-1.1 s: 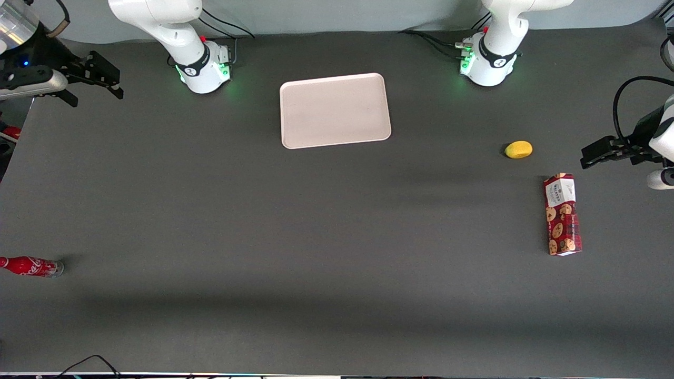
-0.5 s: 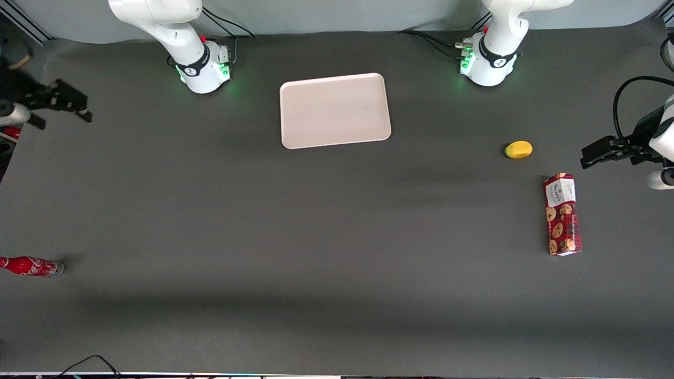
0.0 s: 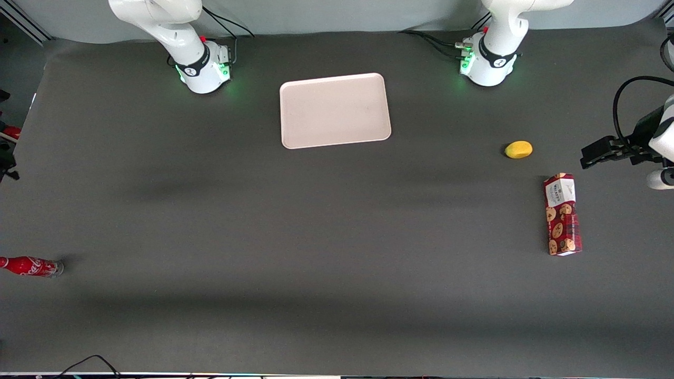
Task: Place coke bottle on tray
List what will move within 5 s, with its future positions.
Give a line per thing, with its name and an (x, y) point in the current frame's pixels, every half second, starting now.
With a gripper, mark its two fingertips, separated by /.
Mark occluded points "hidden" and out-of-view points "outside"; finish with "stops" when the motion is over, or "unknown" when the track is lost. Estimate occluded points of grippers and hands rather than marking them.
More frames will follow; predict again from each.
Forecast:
red coke bottle: (32, 266) (32, 266) (32, 266) (32, 266) (32, 266) (28, 268) (22, 264) (34, 225) (115, 152) (183, 133) (250, 121)
gripper: outside/(16, 177) outside outside/(8, 237) outside/(15, 245) outside/(14, 253) outside/(9, 258) outside outside/(4, 213) (73, 146)/(88, 140) (198, 91)/(212, 91) (276, 97)/(287, 99)

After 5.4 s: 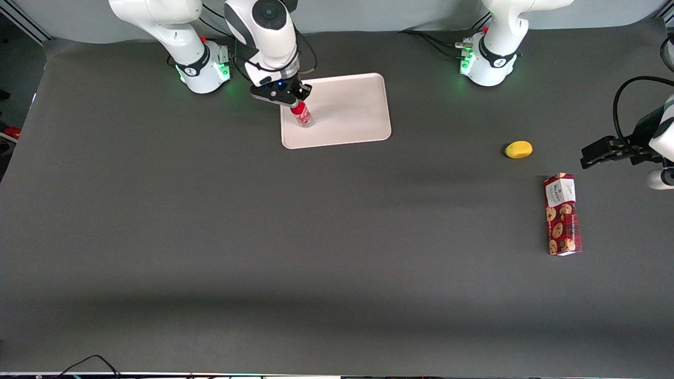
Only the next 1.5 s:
gripper: (287, 99)/(296, 102) (281, 98)/(301, 104) (273, 86)/(302, 96) (176, 91)/(214, 97)

